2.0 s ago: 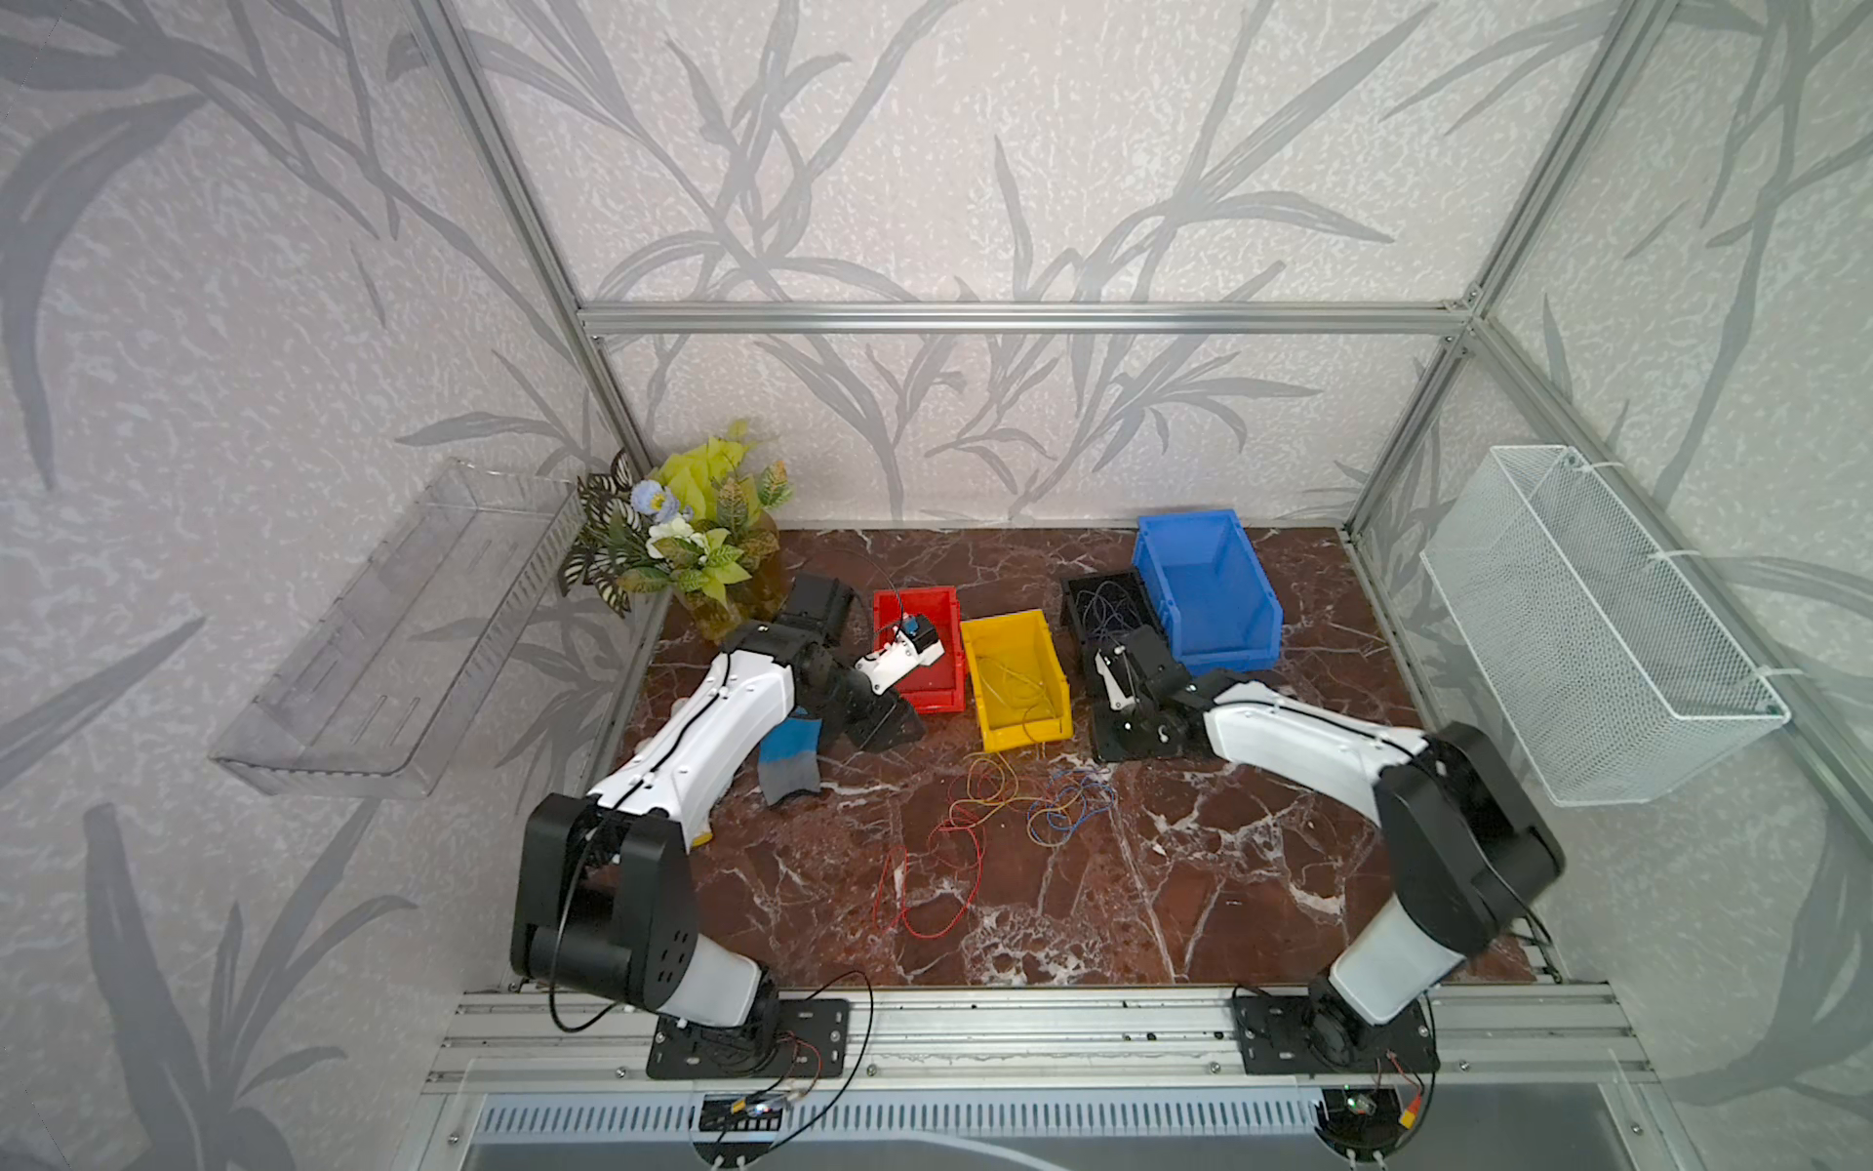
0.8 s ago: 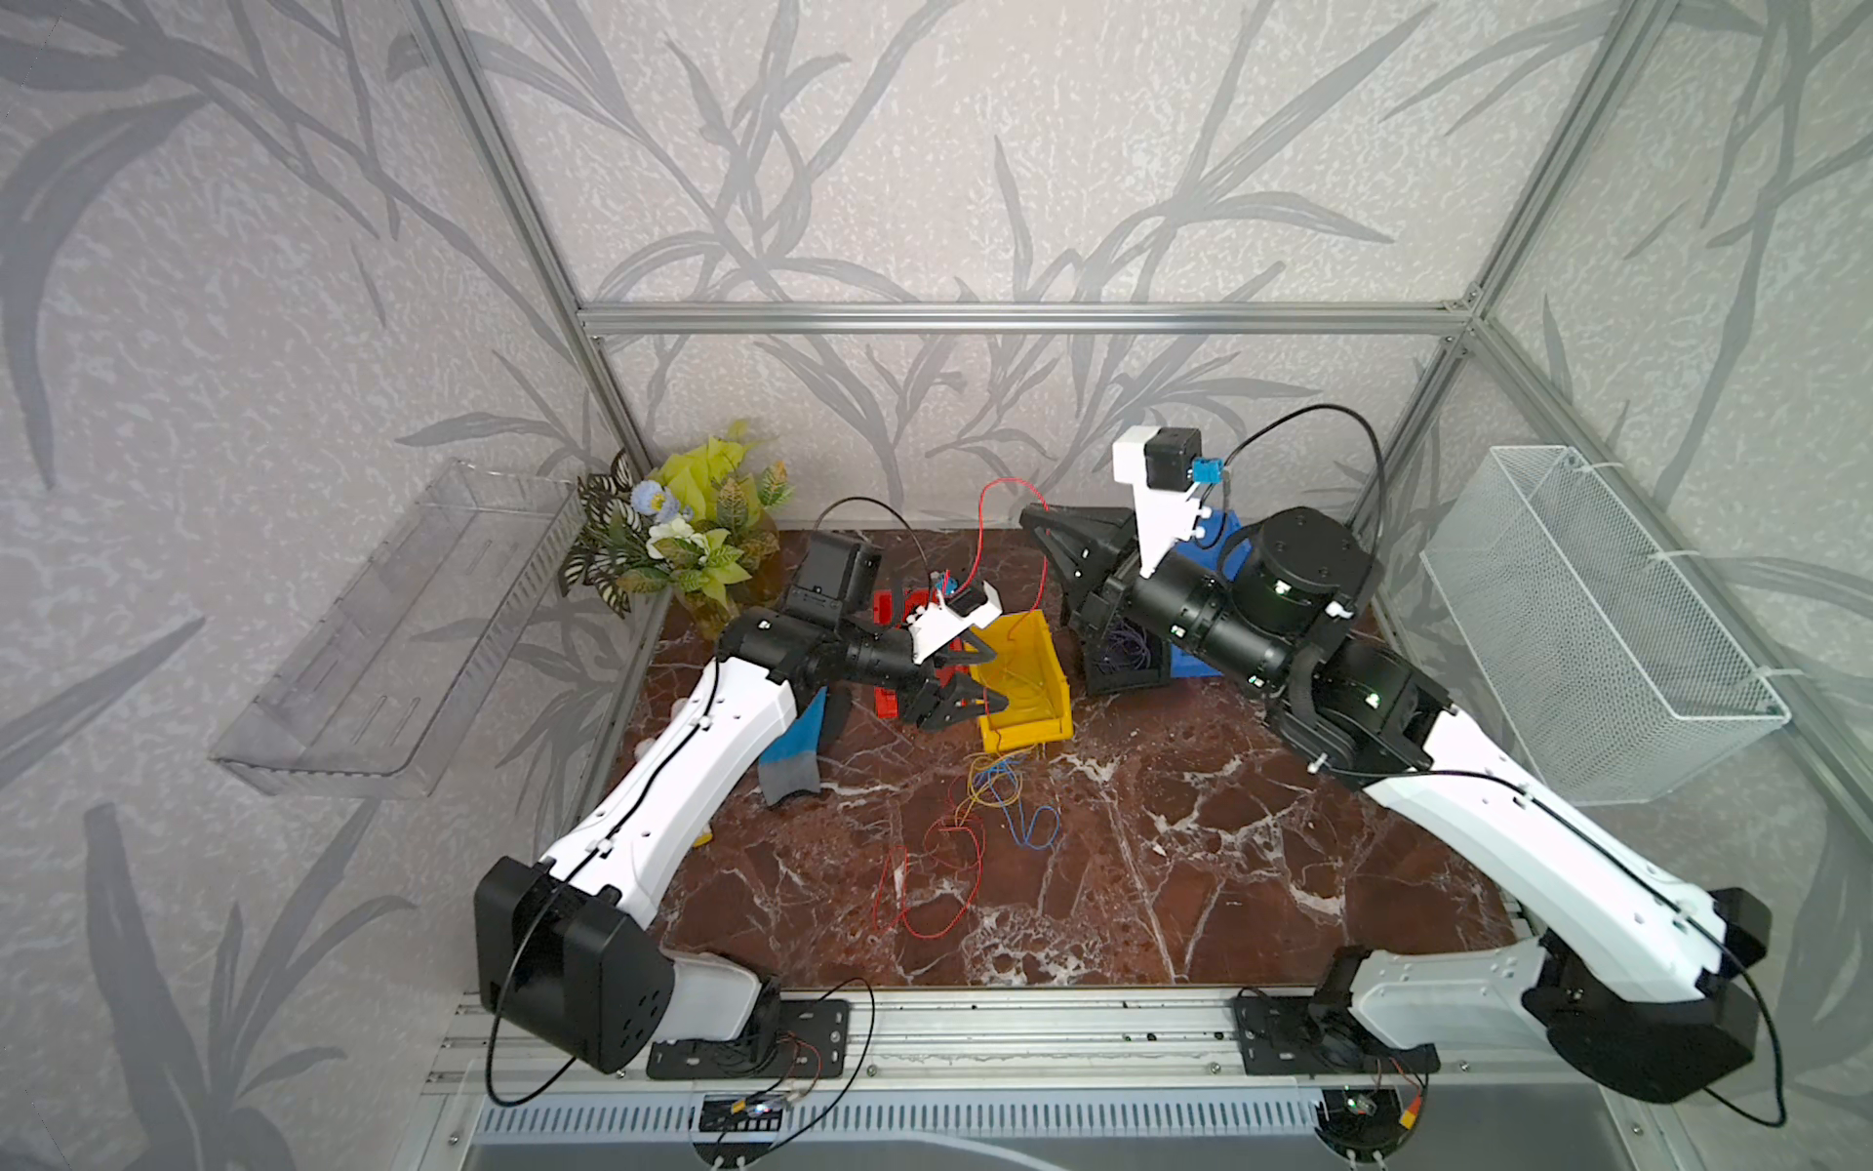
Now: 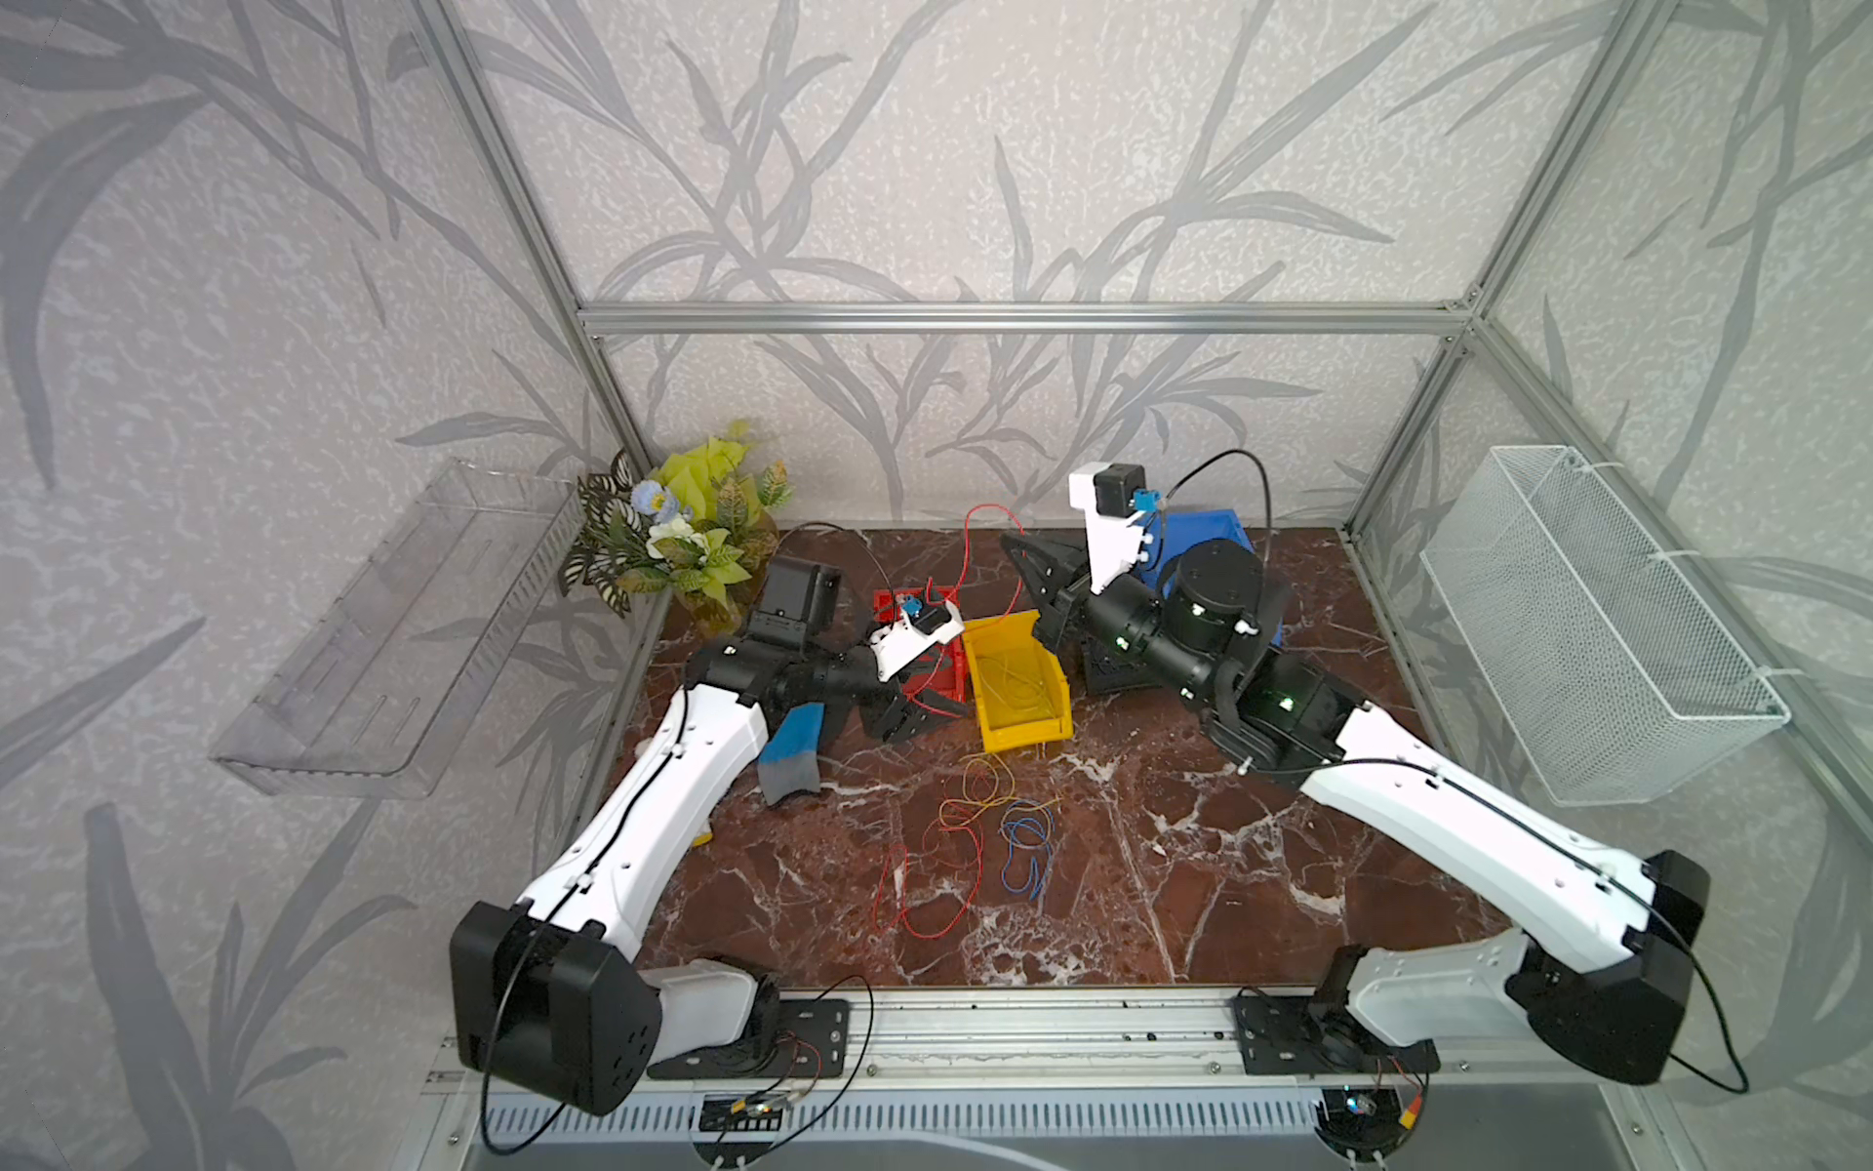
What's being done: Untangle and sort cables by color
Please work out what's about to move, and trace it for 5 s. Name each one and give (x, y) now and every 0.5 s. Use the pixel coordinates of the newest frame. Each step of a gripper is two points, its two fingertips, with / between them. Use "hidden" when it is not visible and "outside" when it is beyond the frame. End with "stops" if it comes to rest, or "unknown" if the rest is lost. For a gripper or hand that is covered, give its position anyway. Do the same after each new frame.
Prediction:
red cable: (980, 550) (925, 536) (901, 520) (908, 554) (916, 600) (919, 638) (921, 652) stops
robot's left gripper: (949, 665)/(964, 710) (826, 682)/(867, 716) (766, 709)/(813, 734) (754, 719)/(803, 743) (759, 724)/(808, 751) (760, 725)/(808, 752) (765, 721)/(813, 748) (785, 705)/(831, 734) (840, 711)/(876, 744) (858, 763)/(884, 808) (844, 768)/(871, 815)
robot's right gripper: (1001, 541)/(1001, 541) (947, 527)/(947, 527) (917, 514)/(917, 514) (917, 516)/(917, 516) (930, 577)/(930, 577) (923, 610)/(923, 610) (925, 637)/(943, 627) (935, 582)/(968, 565) (1000, 732)/(1031, 713) (944, 834)/(965, 802) (950, 821)/(950, 821)

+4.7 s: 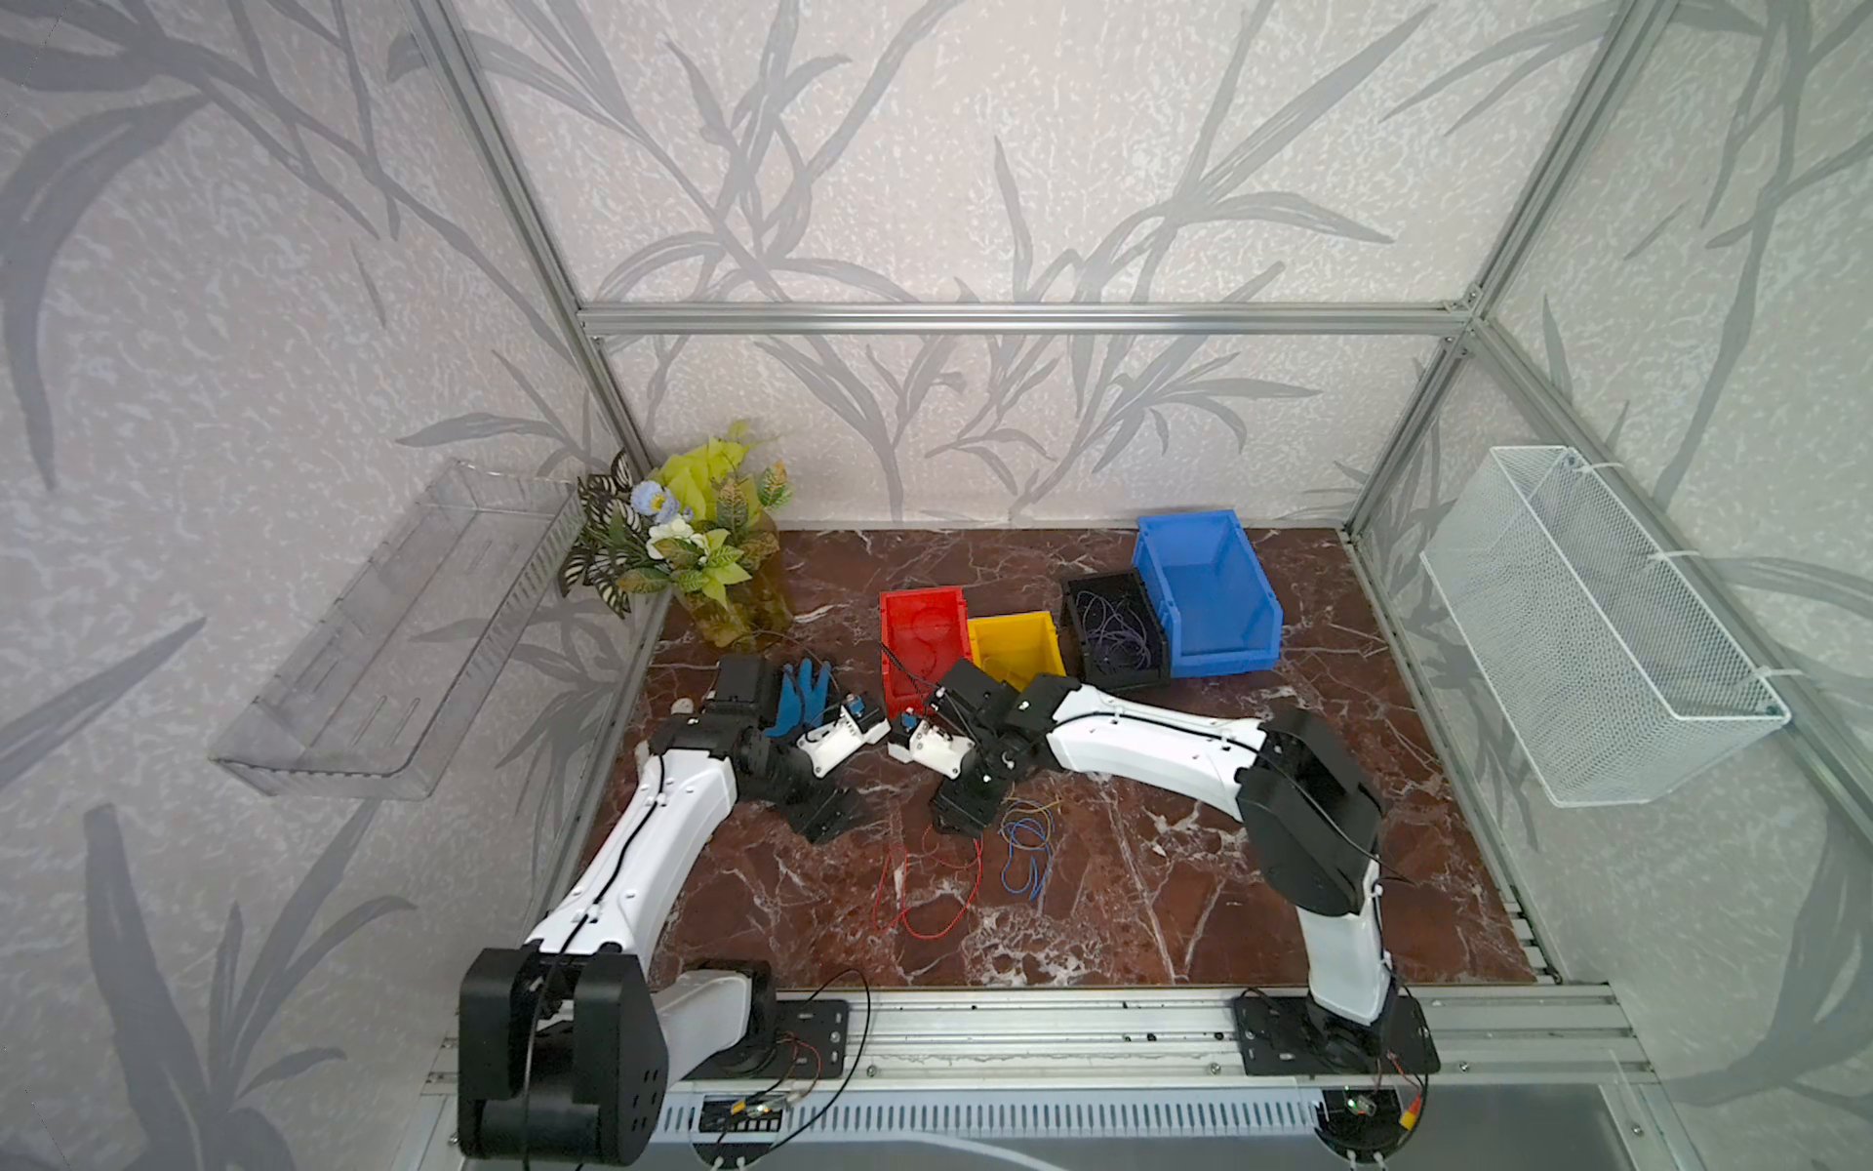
red cable: (960, 831) (952, 799) (956, 730) (974, 631) (993, 559) (1008, 515) (1011, 524) (1014, 541) (1019, 598) (1020, 617) (980, 622)
yellow cable: (980, 796) (971, 804) (966, 801) (969, 779) (984, 737) (990, 712) (993, 724) (995, 726) (997, 699) (996, 684) (976, 693)
blue cable: (1024, 846) (1024, 848) (1024, 849) (1019, 842) (998, 818) (995, 812) (993, 817) (991, 817) (986, 804) stops
robot's left gripper: (846, 769)/(873, 814) (844, 772)/(870, 819) (861, 707)/(886, 762) (865, 702)/(893, 754) (887, 697)/(912, 746) (982, 622)/(996, 671) (1002, 623)/(1003, 681) (1032, 659)/(1032, 660) (1016, 573)/(1016, 573) (1020, 565)/(1020, 565) (995, 577)/(995, 577)
robot's right gripper: (937, 830)/(954, 799) (957, 813)/(957, 813) (959, 703)/(959, 703) (996, 556)/(996, 556) (1011, 535)/(1011, 535) (1044, 500)/(1044, 500) (1041, 519)/(1041, 519) (1041, 530)/(1041, 530) (1026, 709)/(1054, 661) (991, 706)/(1006, 688) (1038, 685)/(1039, 684)

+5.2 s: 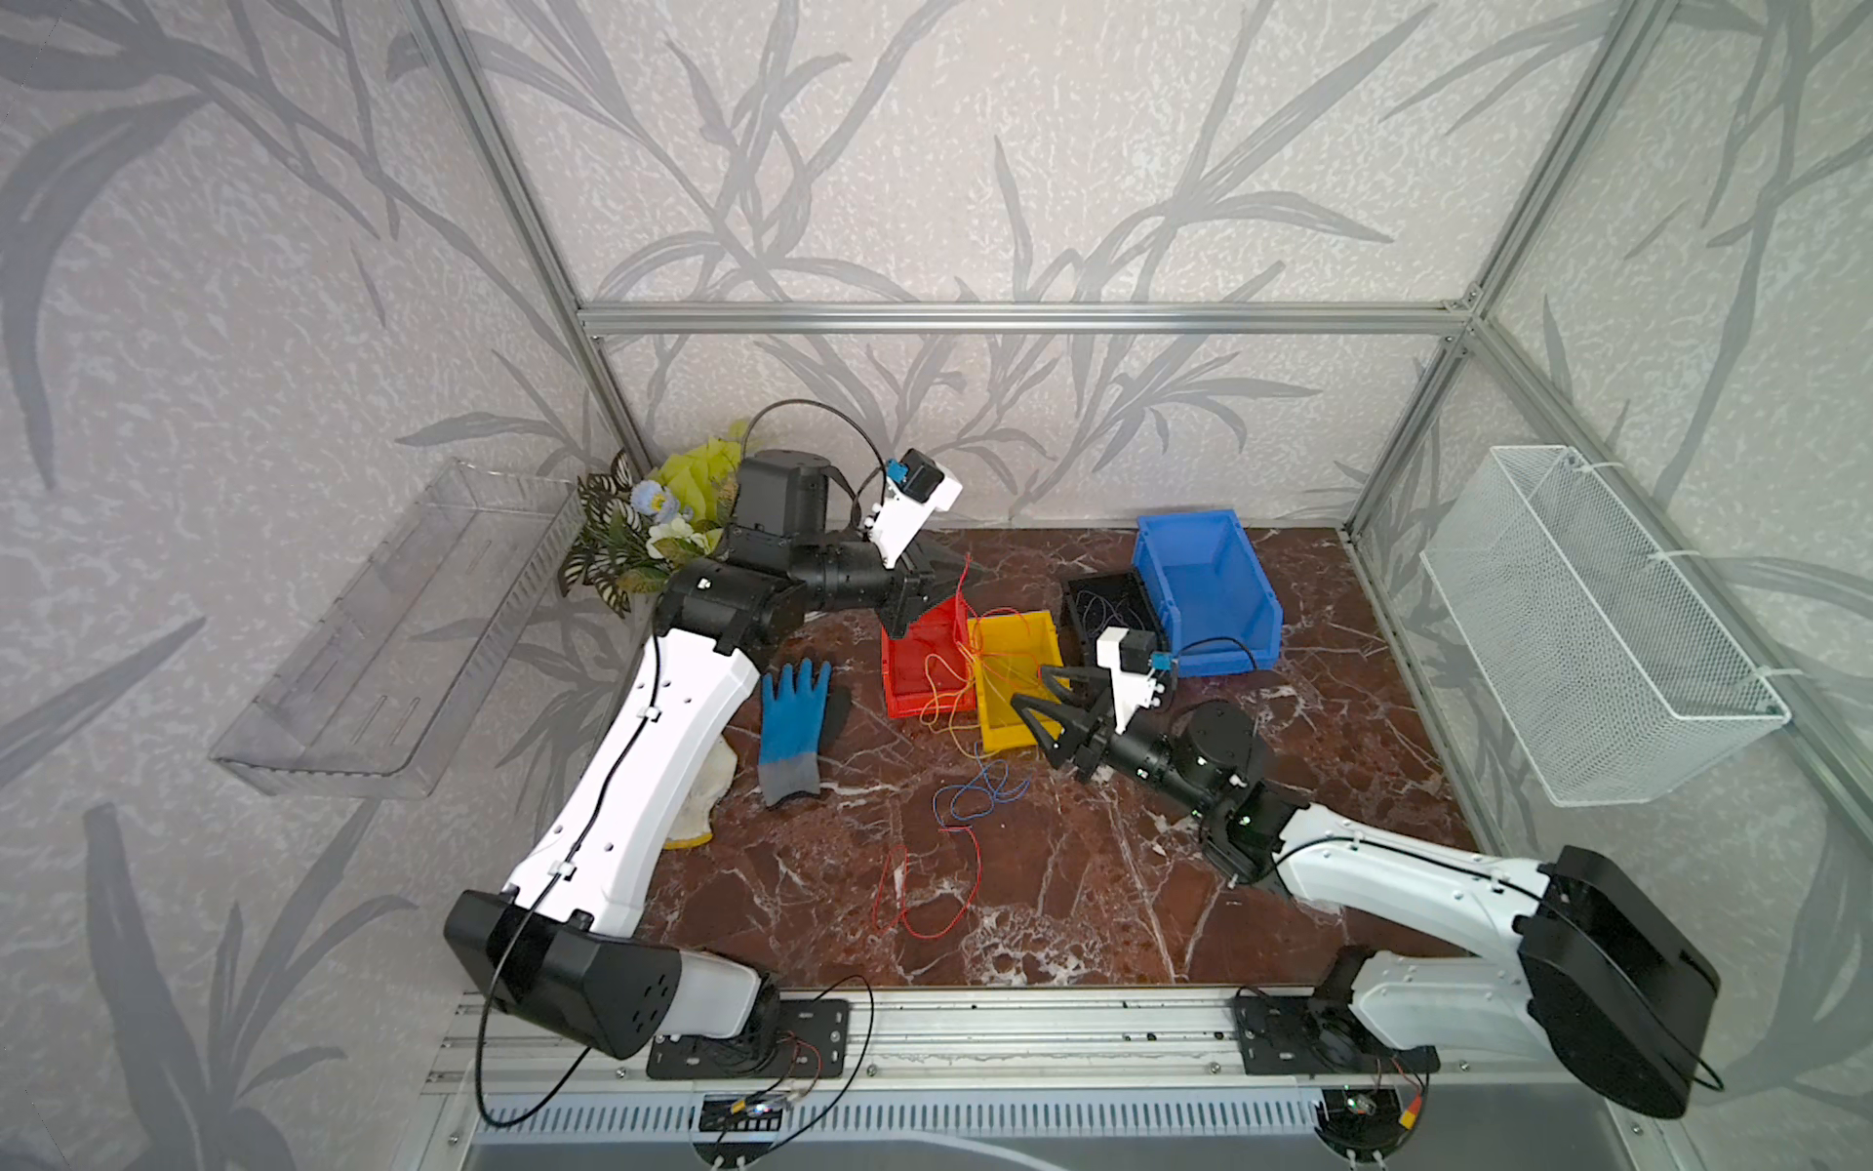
yellow cable: (963, 700) (996, 697) (1117, 721) (1159, 805) (1156, 808) (1154, 810) (1150, 809) (1135, 779) (1101, 684) (1020, 635) (1017, 673)
blue cable: (983, 796) (983, 797) (999, 805) (1024, 828) stops
robot's left gripper: (983, 575)/(983, 575) (977, 575)/(977, 575) (929, 586)/(929, 586) (938, 607)/(938, 607) (914, 612)/(914, 612) (895, 582)/(895, 582) (929, 603)/(929, 603) (903, 568)/(931, 608) (878, 577)/(917, 631) (845, 695)/(879, 749) (857, 754)/(882, 810)
robot's right gripper: (1014, 701)/(1037, 674) (988, 659)/(988, 659) (1137, 690)/(1137, 690) (1140, 769)/(1140, 769) (1143, 771)/(1143, 771) (1144, 774)/(1144, 774) (1141, 774)/(1141, 774) (1123, 759)/(1123, 758) (1112, 621)/(1112, 620) (1014, 597)/(1015, 597) (1026, 617)/(1027, 617)

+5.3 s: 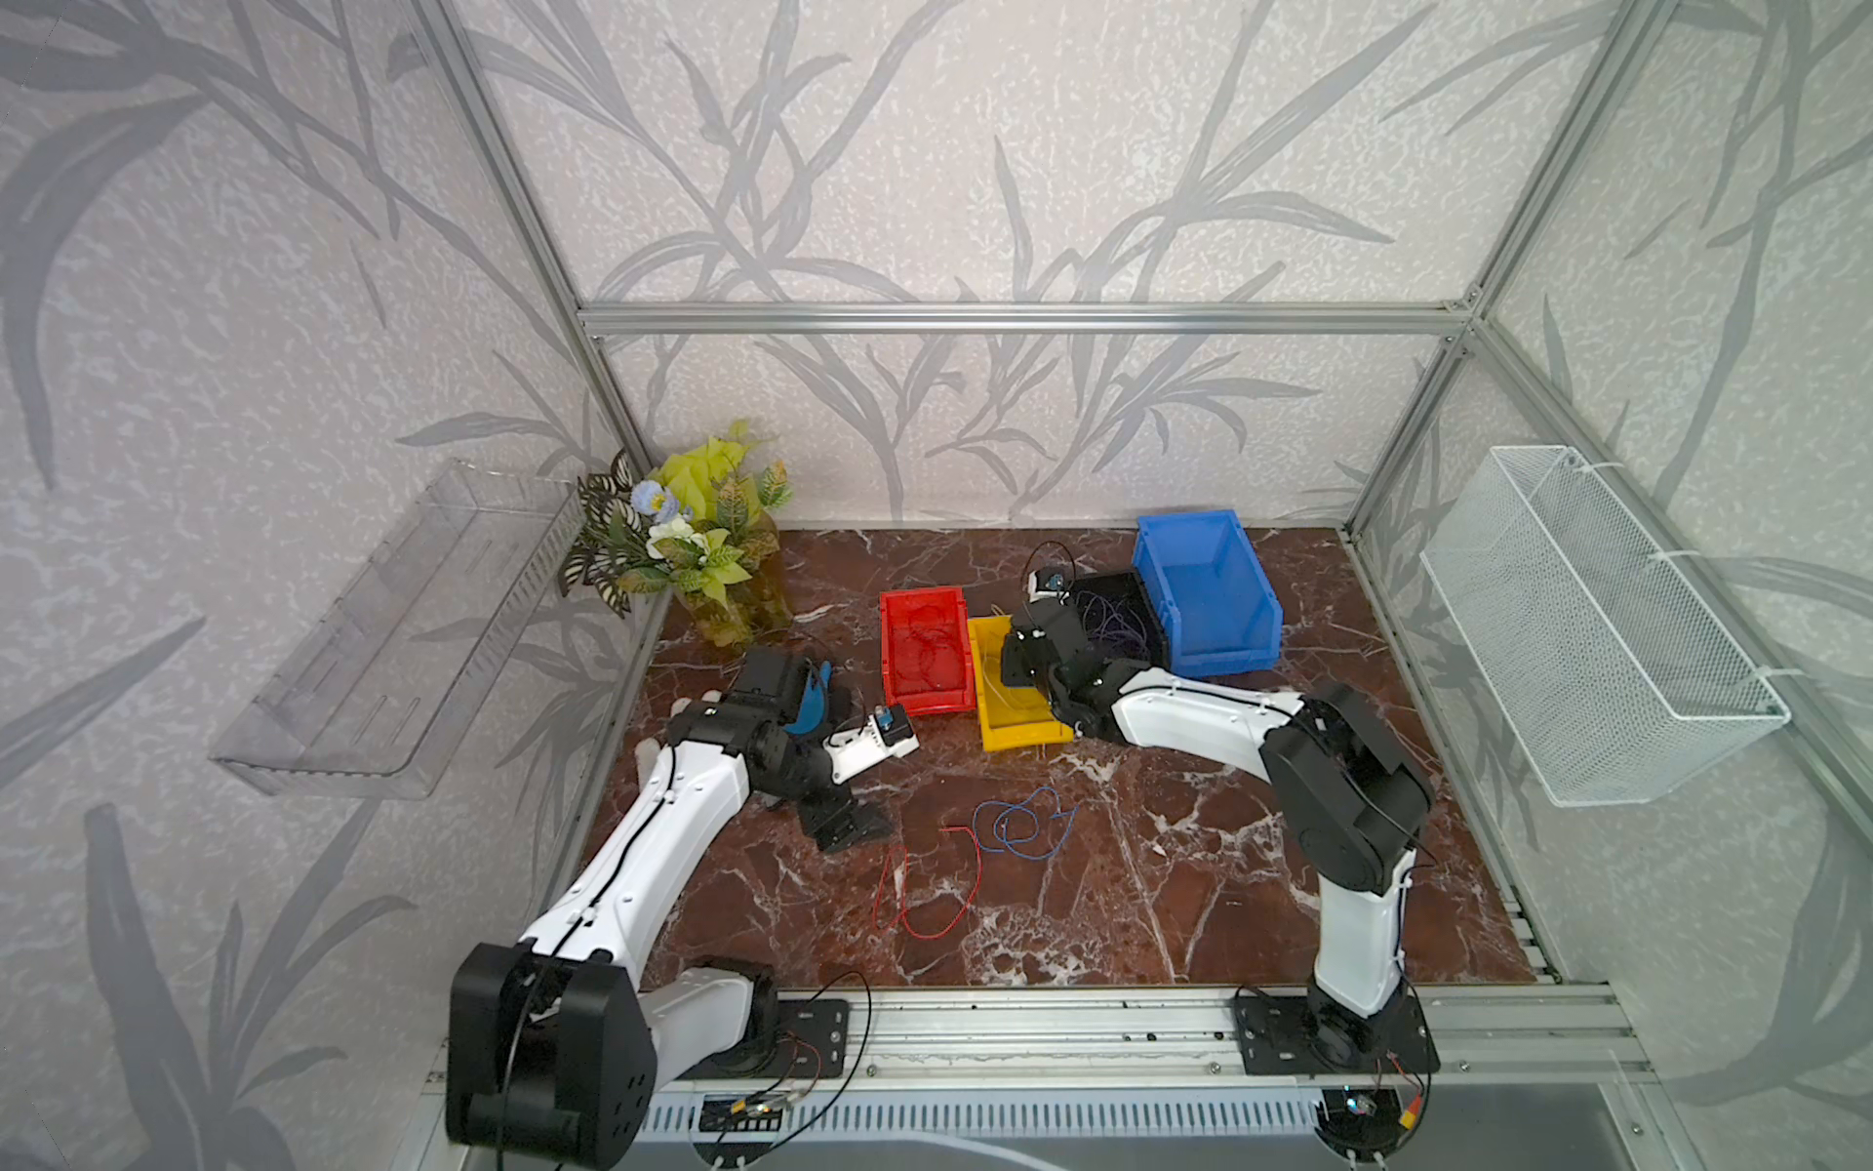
red cable: (936, 884) (936, 884) (937, 875) (939, 806) (941, 766) (969, 738) (980, 609) (893, 594) (920, 628) (925, 644) (925, 652)
robot's left gripper: (875, 769)/(893, 829) (890, 812)/(893, 879) (922, 838)/(914, 870) (936, 786)/(936, 786) (952, 733)/(952, 733) (932, 722)/(940, 757) (845, 703)/(875, 741) (803, 706)/(840, 738) (807, 716)/(843, 748) stops
robot's right gripper: (1011, 637)/(1031, 637) (1015, 658)/(1047, 647) (1016, 755)/(1042, 736) (1006, 762)/(1029, 741) (946, 797)/(969, 769) (997, 728)/(997, 727) (968, 620)/(968, 620) (877, 599)/(877, 600) (922, 626)/(922, 626) (903, 620)/(903, 620) (915, 662)/(915, 662)

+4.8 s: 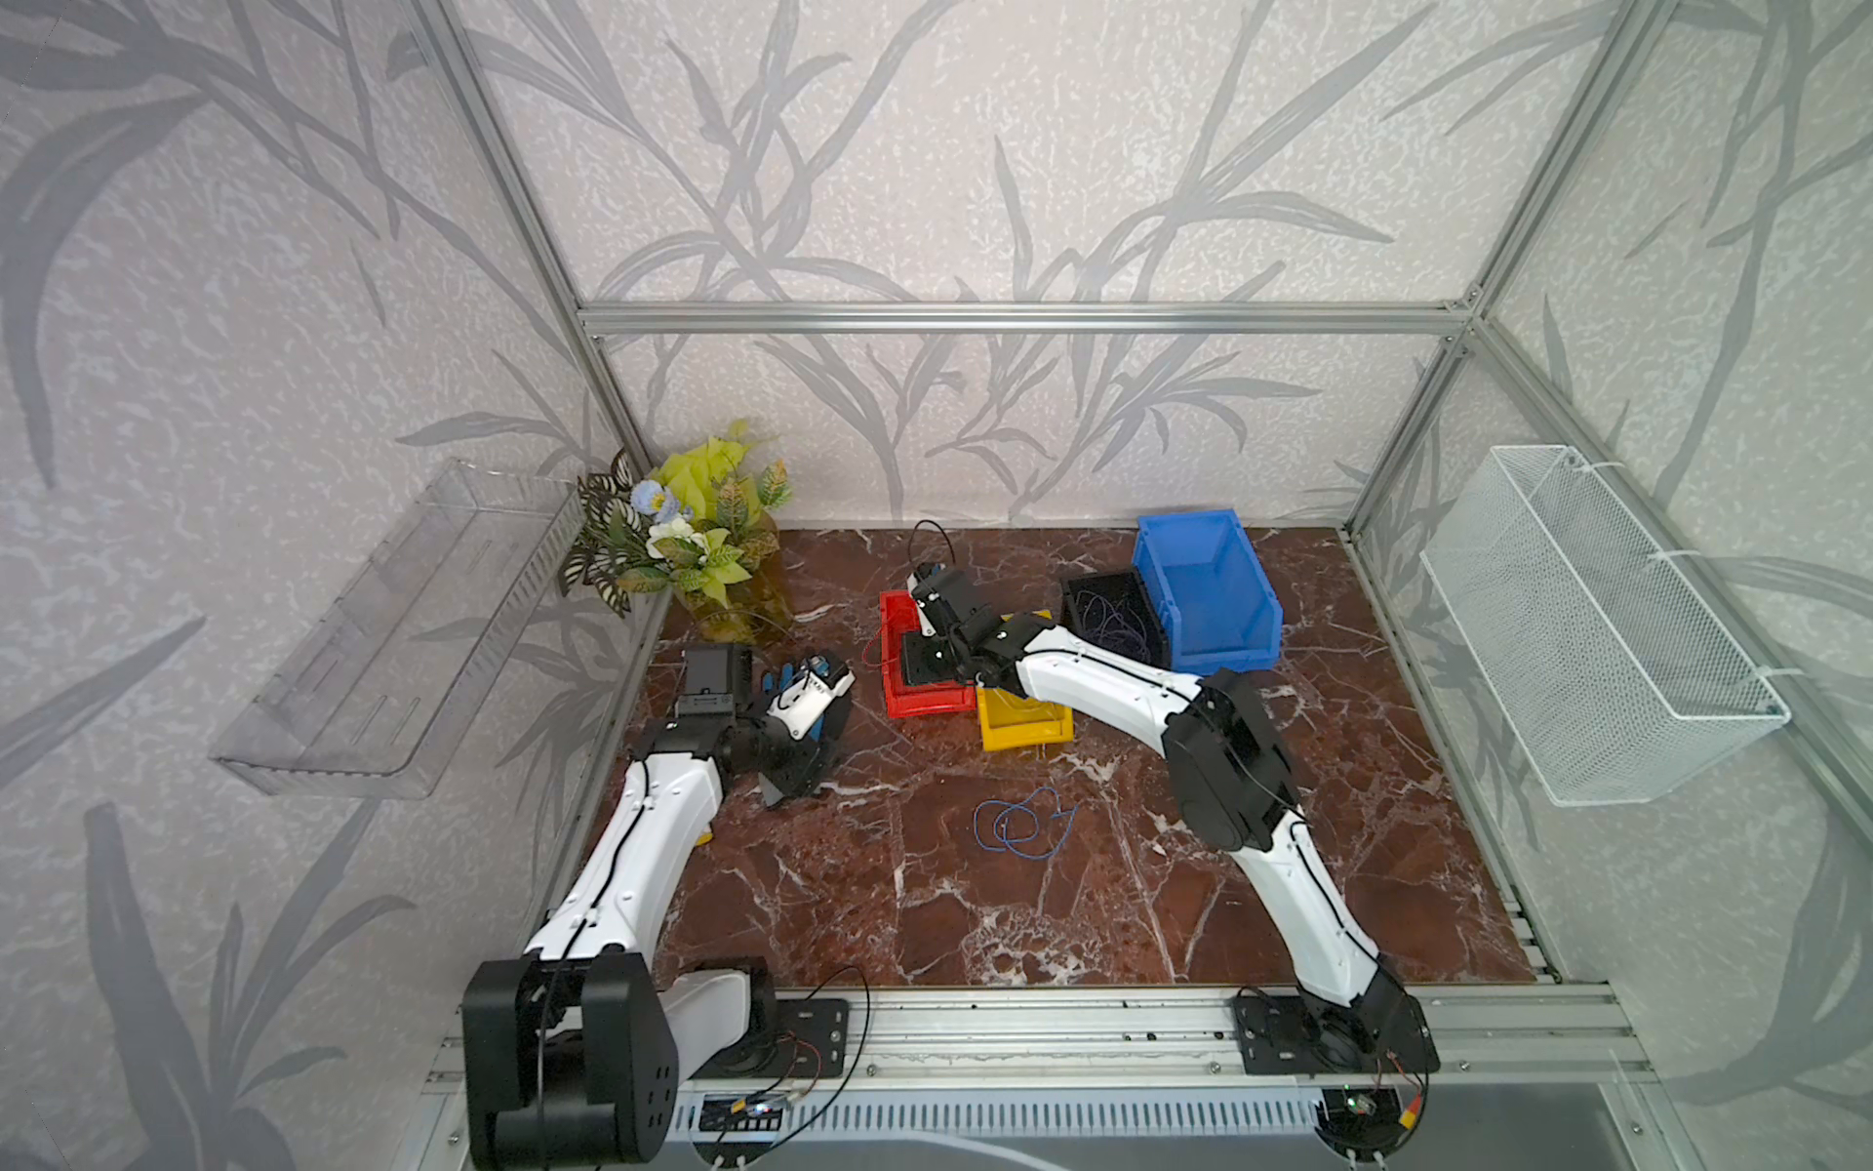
blue cable: (1024, 828) (1024, 828) (1024, 828) (1024, 828) (1024, 828) (1024, 828) (1024, 828) (1024, 828) (1024, 828) (1024, 828) (1062, 796)
robot's left gripper: (810, 721)/(845, 755) (811, 727)/(845, 761) (811, 729)/(845, 763) (813, 731)/(846, 765) (817, 732)/(849, 767) (834, 731)/(864, 768) (836, 733)/(865, 770) (837, 736)/(866, 773) (843, 738)/(871, 775) (861, 753)/(887, 805) (901, 772)/(912, 841)
robot's right gripper: (908, 656)/(908, 656) (912, 659)/(912, 659) (922, 635)/(923, 635) (903, 645)/(906, 644) (902, 643)/(925, 637) (983, 602)/(1010, 597) (999, 626)/(999, 626) (1005, 671)/(1017, 668) (1019, 665)/(1051, 657) (1047, 807)/(1081, 796) (1060, 762)/(1060, 762)

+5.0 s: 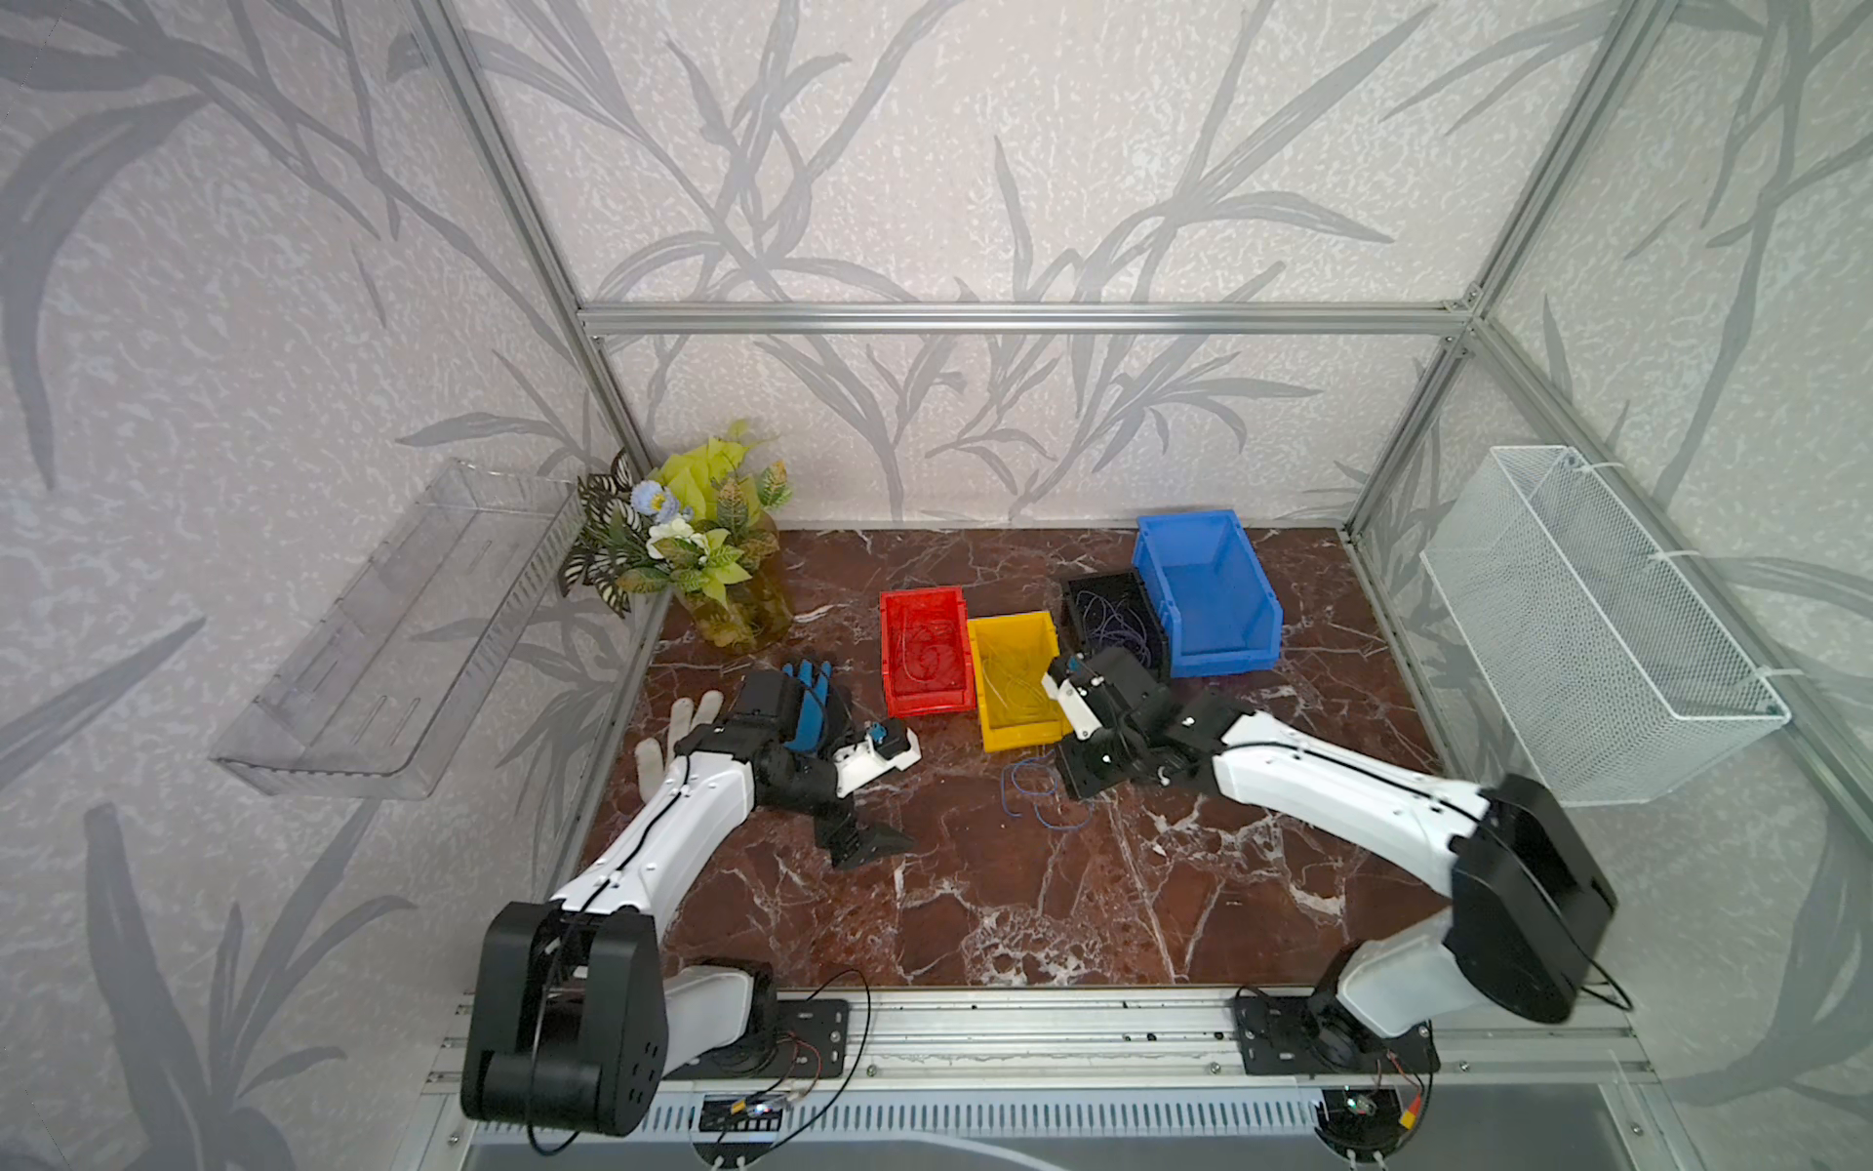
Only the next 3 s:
blue cable: (1062, 796) (1209, 612) stops
robot's left gripper: (901, 772)/(912, 841) (914, 764)/(921, 838) (892, 761)/(914, 826) (853, 734)/(893, 788) (818, 716)/(877, 751) (777, 681)/(846, 693) (759, 675)/(830, 679)
robot's right gripper: (1060, 762)/(1060, 762) (1223, 550)/(1223, 550) (1207, 567)/(1210, 567) (1182, 560)/(1241, 566) (1209, 717)/(1276, 719) (1216, 711)/(1285, 708) (1223, 673)/(1291, 672)

